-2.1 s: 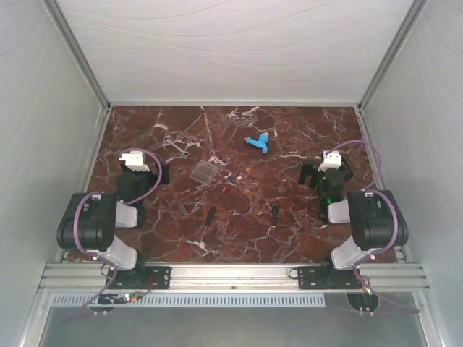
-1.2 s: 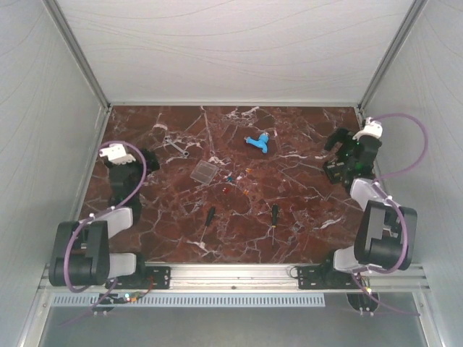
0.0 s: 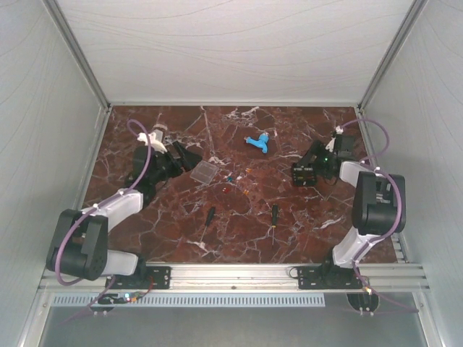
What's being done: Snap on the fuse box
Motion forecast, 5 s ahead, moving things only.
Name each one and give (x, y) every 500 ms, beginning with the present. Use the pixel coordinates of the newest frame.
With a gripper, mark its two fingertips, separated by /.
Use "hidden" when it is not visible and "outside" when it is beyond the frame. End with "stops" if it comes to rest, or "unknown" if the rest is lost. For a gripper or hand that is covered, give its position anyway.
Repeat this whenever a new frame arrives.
black fuse box: (304, 174) (293, 178) (282, 181) (272, 185) (266, 190) (266, 189) (265, 185) (264, 180) stops
robot's left gripper: (186, 164)/(201, 157) (198, 171)/(214, 166) (199, 176)/(215, 171) (200, 177)/(216, 173) (200, 179)/(215, 174) (198, 180)/(214, 176) (198, 180)/(214, 176) (197, 180)/(214, 176) (193, 184)/(210, 178) (186, 188)/(203, 180) (187, 188)/(204, 180)
robot's right gripper: (299, 162)/(314, 171) (272, 175)/(287, 180) (271, 154)/(287, 157) (268, 178)/(281, 180) (269, 180)/(279, 180) (266, 177)/(272, 176) (271, 173)/(272, 173) (272, 171)/(274, 171) (253, 171)/(260, 168) (238, 193)/(246, 189) (241, 191)/(249, 190)

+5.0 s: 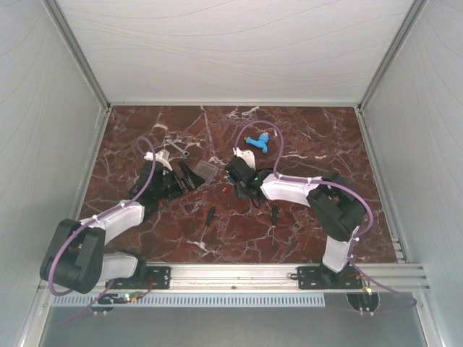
robot's left gripper: (187, 188)/(204, 180) (188, 188)/(205, 180) (189, 189)/(205, 181) (190, 189)/(206, 181) (190, 189)/(206, 181) (191, 190)/(206, 182) (191, 190)/(206, 182) (191, 190)/(206, 181) (198, 187)/(211, 180) (213, 189)/(220, 184) (223, 188)/(225, 186)
robot's right gripper: (241, 191)/(250, 190) (243, 191)/(252, 190) (247, 192)/(255, 192) (247, 191)/(254, 191) (245, 190)/(252, 190) (243, 190)/(249, 189) (244, 190)/(250, 190) (246, 191)/(250, 191) (244, 195)/(248, 194) (232, 193)/(236, 191) (225, 194)/(228, 191)

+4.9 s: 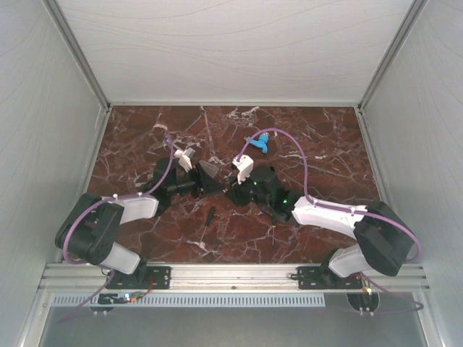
small orange fuse: (225, 191) hidden hidden (223, 179) (225, 177) (229, 174) (235, 171) (245, 170) hidden hidden hidden
robot's left gripper: (222, 189)/(225, 187) (226, 189)/(227, 188) (227, 185)/(227, 185) (221, 173)/(221, 173) (223, 169)/(223, 169) (226, 169)/(226, 169) (227, 170)/(227, 169) (232, 170)/(240, 166) (240, 173)/(251, 172) (248, 173)/(254, 173) (252, 173)/(254, 173)
robot's right gripper: (225, 193)/(229, 191) (224, 192)/(227, 189) (225, 189)/(230, 184) (229, 179)/(234, 178) (227, 175)/(229, 173) (227, 173)/(228, 172) (233, 170)/(233, 170) (260, 170)/(261, 170) (271, 172)/(272, 172) stops

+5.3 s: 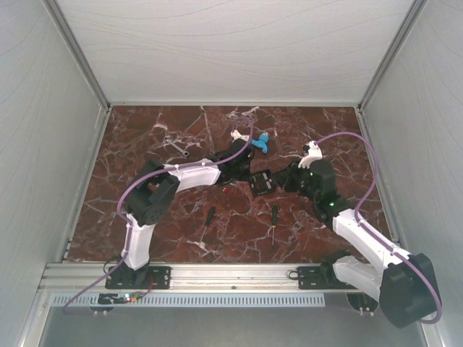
black fuse box: (262, 183) (250, 200) (239, 215) stops
robot's left gripper: (248, 176)/(249, 176) (224, 200)/(225, 200) (221, 210)/(229, 210) (206, 203)/(221, 199) (194, 205)/(213, 199) (194, 203)/(213, 198) (193, 204)/(213, 199) (194, 204)/(213, 198) (194, 203)/(214, 198) (197, 205)/(215, 200) (205, 210)/(218, 205)
robot's right gripper: (274, 174)/(275, 174) (261, 181)/(262, 181) (248, 191)/(249, 191) (238, 202)/(239, 201) (235, 208)/(236, 208) (234, 210)/(235, 210) (234, 211)/(236, 210) (235, 210)/(236, 210) (234, 211)/(235, 210) (233, 212)/(236, 210) (234, 208)/(238, 206)

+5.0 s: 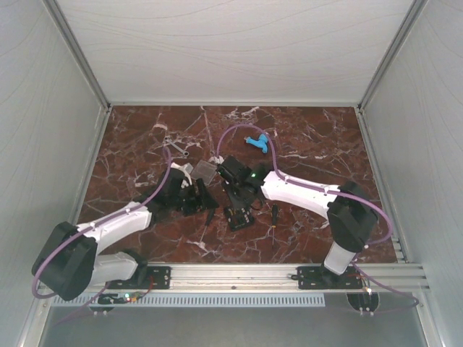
robot's left gripper: (205, 210)/(218, 205) (215, 215)/(223, 211) (220, 213)/(226, 210) (222, 213)/(226, 211) (223, 214)/(227, 212) (225, 213)/(227, 212) (225, 213)/(227, 212) (225, 212)/(227, 211) (223, 210)/(227, 208) stops
robot's right gripper: (234, 208)/(238, 206) (231, 207)/(235, 206) (232, 210)/(235, 209) (234, 211)/(236, 210) (235, 211)/(236, 210) (235, 210)/(236, 210) (235, 211)/(237, 210) (234, 208)/(235, 208) (230, 200)/(233, 198) (231, 201)/(236, 198) (229, 198)/(236, 195)

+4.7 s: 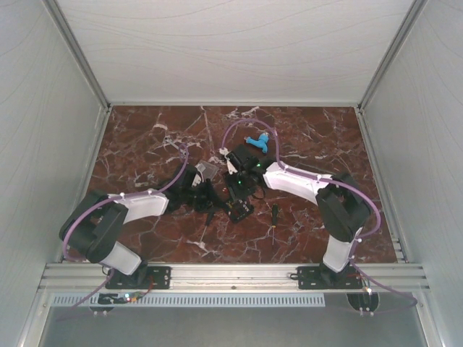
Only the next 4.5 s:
robot's left gripper: (220, 209)/(225, 206) (221, 207)/(225, 205) (222, 208)/(226, 207) (222, 208)/(226, 207) (222, 209)/(226, 207) (218, 210)/(223, 207) (198, 213)/(209, 205) (192, 218)/(205, 205) stops
robot's right gripper: (231, 200)/(238, 197) (229, 199)/(235, 197) (226, 203)/(232, 202) (226, 204)/(228, 203) (225, 205)/(228, 204) (226, 205)/(229, 203) (223, 203)/(226, 199) (222, 209)/(223, 205) (225, 208)/(226, 205) (226, 206)/(226, 204)

